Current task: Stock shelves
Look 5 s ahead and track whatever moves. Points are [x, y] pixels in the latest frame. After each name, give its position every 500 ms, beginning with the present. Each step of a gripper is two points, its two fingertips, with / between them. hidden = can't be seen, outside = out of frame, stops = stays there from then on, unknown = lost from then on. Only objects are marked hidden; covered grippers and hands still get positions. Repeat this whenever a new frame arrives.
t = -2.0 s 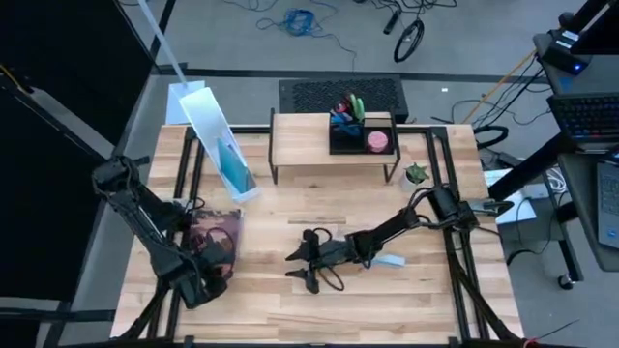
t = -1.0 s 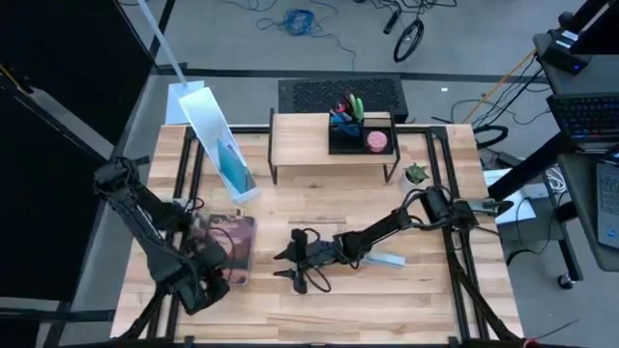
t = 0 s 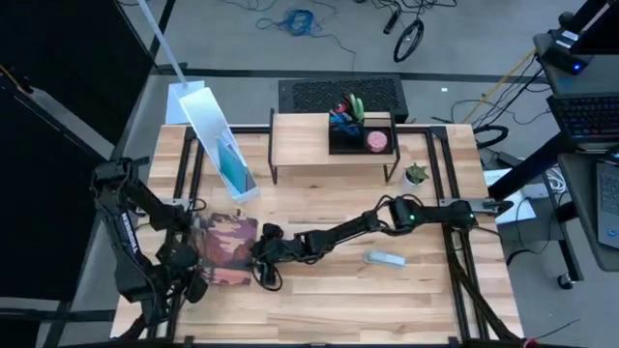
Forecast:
camouflage notebook: [228, 248] [229, 250] [234, 253] [243, 255] [250, 256] [250, 256] [250, 256] [255, 257] [257, 254] [259, 252] [254, 226]
left gripper: [192, 246]/[194, 257] [202, 248]/[204, 258] [207, 251]/[208, 259] [217, 252]/[217, 261] [226, 250]/[225, 260] [228, 250]/[226, 260] [230, 252]/[228, 261] [236, 258]/[234, 266] [238, 260]/[237, 265] [241, 261]/[240, 265] [237, 240]/[238, 243]
right gripper: [249, 251]/[247, 267] [249, 252]/[247, 267] [249, 253]/[247, 268] [249, 254]/[247, 269] [249, 254]/[248, 270] [249, 254]/[248, 270] [249, 255]/[248, 270] [249, 256]/[247, 271] [248, 257]/[246, 271] [248, 258]/[244, 270] [281, 261]/[278, 274]

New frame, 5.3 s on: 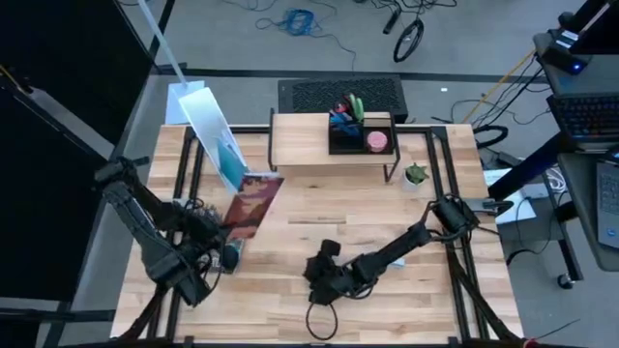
camouflage notebook: [251, 207] [256, 189] [262, 172] [261, 153] [263, 143] [272, 137] [277, 138] [277, 138] [276, 139] [273, 138] [270, 138]
left gripper: [233, 224]/[235, 227] [237, 208]/[239, 210] [241, 191]/[243, 194] [238, 174]/[241, 177] [241, 166]/[244, 169] [251, 156]/[254, 159] [260, 157]/[262, 159] [261, 157]/[264, 159] [262, 157]/[266, 160] [263, 160]/[271, 166] [262, 170]/[274, 178]
right gripper: [307, 263]/[304, 277] [302, 246]/[298, 261] [297, 229]/[293, 245] [295, 209]/[290, 226] [295, 177]/[287, 194] [290, 163]/[281, 177] [294, 143]/[284, 151] [298, 138]/[288, 143] [295, 137]/[288, 138] [290, 140]/[285, 141] [286, 144]/[284, 145]

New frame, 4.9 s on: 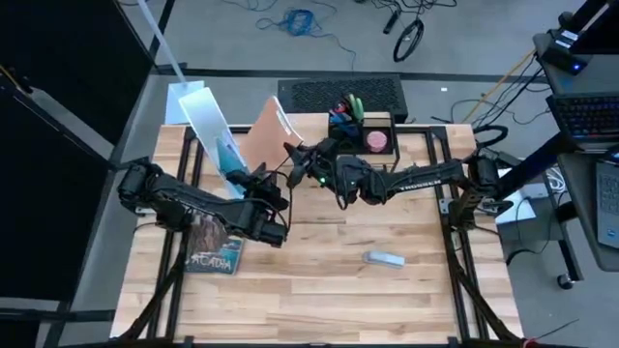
camouflage notebook: [270, 137] [270, 141] [262, 158] [236, 159] [232, 154] [227, 152] [229, 143] [235, 143] [235, 147] [237, 156] [241, 157]
left gripper: [263, 162]/[275, 170] [257, 200]/[270, 210] [237, 221]/[246, 238] [224, 205]/[231, 221] stops
right gripper: [286, 143]/[283, 144] [287, 150]/[285, 151] [281, 166]/[280, 168] [252, 169]/[250, 171] [248, 164]/[245, 166] [246, 159]/[243, 161] [251, 156]/[248, 158] [251, 155]/[248, 157] [250, 155]/[247, 157] [250, 160]/[247, 162] [253, 162]/[250, 164]

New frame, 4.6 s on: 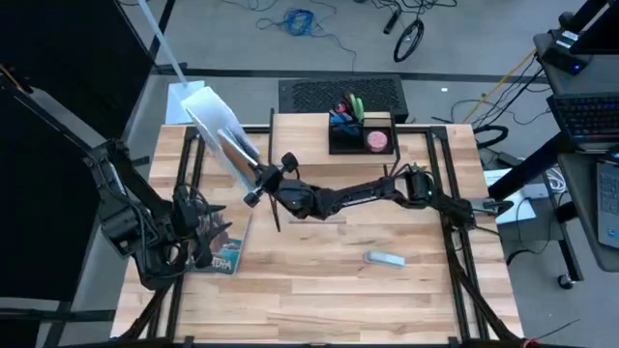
left gripper: [226, 207]/[233, 223] [226, 207]/[233, 223] [226, 207]/[233, 223] [227, 207]/[233, 223] [227, 207]/[233, 223] [227, 207]/[233, 223] [227, 207]/[233, 223] [227, 207]/[233, 223] [227, 207]/[233, 223] [227, 222]/[233, 236] [215, 239]/[216, 245]
right gripper: [250, 161]/[247, 163] [254, 162]/[251, 164] [259, 161]/[256, 163] [263, 164]/[254, 173] [263, 188]/[253, 200] [258, 184]/[250, 195] [257, 183]/[250, 195] [249, 192]/[243, 203] [246, 205]/[242, 217] [268, 240]/[264, 254] [277, 254]/[273, 270]

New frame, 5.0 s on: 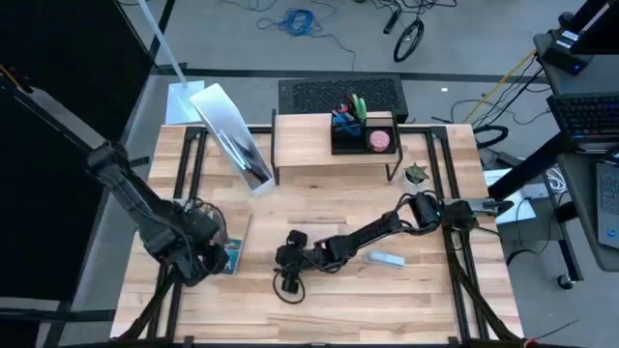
Acadia notebook: [216, 242] [226, 243] [236, 245] [241, 246] [242, 246] [246, 246] [250, 245] [253, 245] [259, 245] [266, 245] [279, 231]
left gripper: [215, 239]/[216, 245] [223, 243]/[223, 248] [231, 246]/[230, 251] [230, 246]/[229, 252] [217, 243]/[218, 252] [217, 244]/[219, 253] [222, 244]/[223, 254] [227, 245]/[228, 255] [237, 250]/[238, 257] [251, 257]/[251, 261] [261, 249]/[263, 252]
right gripper: [277, 254]/[273, 270] [280, 264]/[276, 279] [283, 271]/[278, 285] [279, 263]/[274, 277] [275, 258]/[272, 270] [271, 260]/[268, 274] [270, 261]/[268, 274] [270, 262]/[268, 275] [270, 262]/[268, 275] [271, 263]/[268, 276] [287, 259]/[284, 275]

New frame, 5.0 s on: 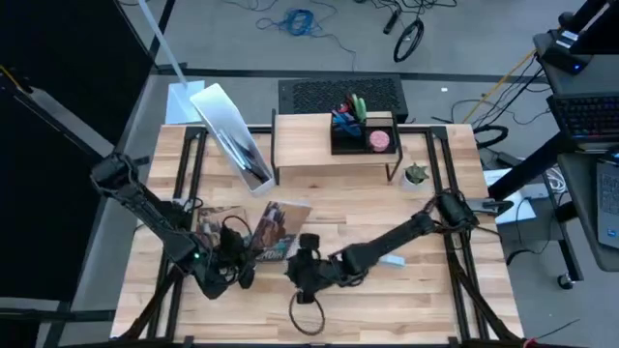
Acadia notebook: [279, 231] [292, 214] [306, 197] [305, 192] [304, 188] [300, 183] [295, 180] [284, 173] [272, 158] [260, 134] [250, 130]
left gripper: [261, 249]/[263, 252] [273, 231]/[276, 233] [285, 213]/[288, 215] [283, 207]/[286, 210] [281, 202]/[284, 205] [283, 201]/[290, 207] [286, 203]/[300, 215] [281, 235]/[291, 251] [276, 262]/[281, 280] [259, 241]/[261, 259] [244, 205]/[249, 220]
right gripper: [287, 259]/[284, 275] [300, 245]/[293, 257] [313, 230]/[302, 240] [313, 212]/[300, 220] [312, 195]/[299, 199] [307, 190]/[298, 193] [301, 194]/[297, 195] [297, 182]/[294, 184] [291, 164]/[288, 166] [280, 140]/[277, 142] [269, 135]/[266, 137]

